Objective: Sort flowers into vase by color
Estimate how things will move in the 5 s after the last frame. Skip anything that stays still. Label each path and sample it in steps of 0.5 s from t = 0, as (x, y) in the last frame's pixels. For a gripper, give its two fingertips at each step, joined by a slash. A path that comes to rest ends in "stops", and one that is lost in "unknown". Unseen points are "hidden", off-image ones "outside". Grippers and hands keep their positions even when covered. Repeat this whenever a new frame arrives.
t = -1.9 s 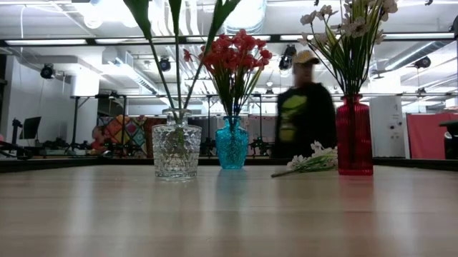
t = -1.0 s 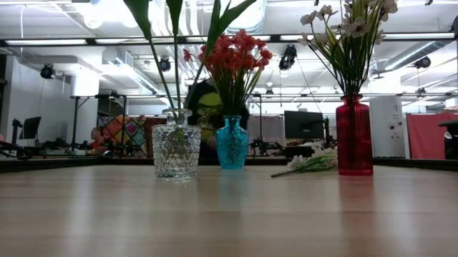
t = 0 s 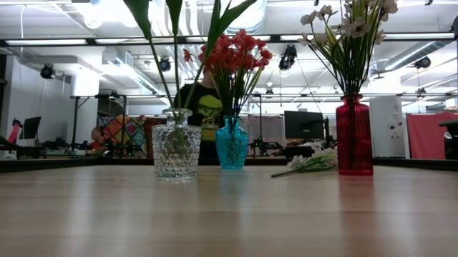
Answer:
robot's left gripper: outside outside outside outside outside (363, 83)/(384, 86) (421, 51)/(441, 49) outside outside outside outside
robot's right gripper: outside outside outside outside outside outside outside outside outside outside (316, 55)/(329, 73)

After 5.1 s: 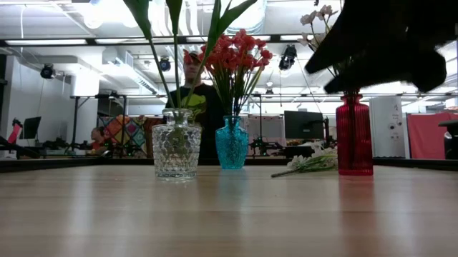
robot's left gripper: outside outside outside outside outside outside outside outside outside outside (101, 1)/outside
robot's right gripper: (308, 68)/(324, 86) (283, 133)/(305, 143) (269, 155)/(291, 161) (270, 166)/(291, 170) (270, 174)/(293, 177) (256, 152)/(280, 157) (270, 145)/(292, 148) (271, 172)/(293, 173) (256, 168)/(283, 172) (261, 156)/(286, 160) (266, 143)/(290, 146)

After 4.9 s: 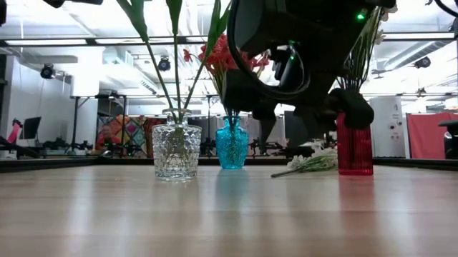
white flower sprig: (313, 161) (313, 161) (313, 161) (304, 161) (270, 161) (269, 161) (273, 164) (273, 165) (272, 165) (270, 165) (276, 159)
robot's right gripper: (264, 139)/(288, 143) (259, 146)/(293, 150) (269, 165)/(296, 168) (274, 173)/(293, 175) (286, 180)/(286, 180) (299, 181)/(299, 181) (327, 166)/(332, 167) (287, 157)/(315, 159) (252, 155)/(280, 156) (260, 172)/(284, 173) (272, 168)/(273, 168)

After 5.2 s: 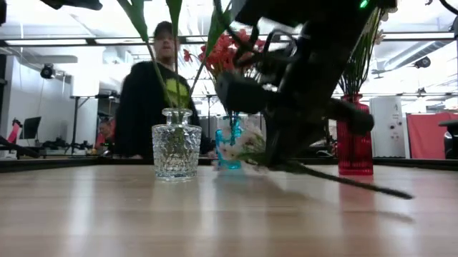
white flower sprig: (278, 156) (275, 98) hidden hidden hidden hidden hidden hidden hidden hidden hidden
robot's left gripper: (101, 7)/(98, 5) (101, 7)/(98, 5) (102, 3)/(100, 0) outside outside outside outside outside outside outside outside
robot's right gripper: (271, 160)/(272, 161) (292, 102)/(293, 103) outside outside outside outside outside outside outside outside outside

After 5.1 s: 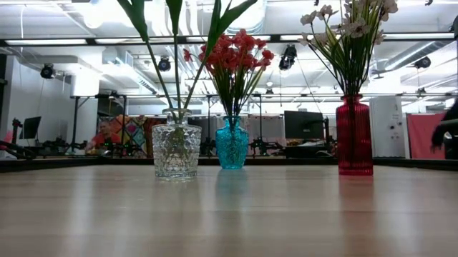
white flower sprig: hidden (327, 5) (331, 10) (332, 15) (331, 18) (330, 19) (330, 21) (331, 24) (331, 28) (332, 31) (332, 32)
clear glass vase with tulips: (177, 146) (177, 146) (177, 146) (177, 146) (177, 146) (177, 146) (177, 146) (175, 146) (170, 146) stops

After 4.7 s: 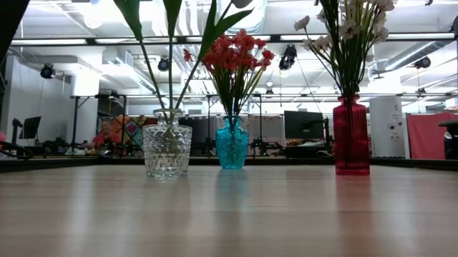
robot's right gripper: outside outside outside outside outside outside outside (427, 107)/(431, 111) (401, 122)/(406, 123) (376, 122)/(388, 122) (354, 120)/(369, 121)

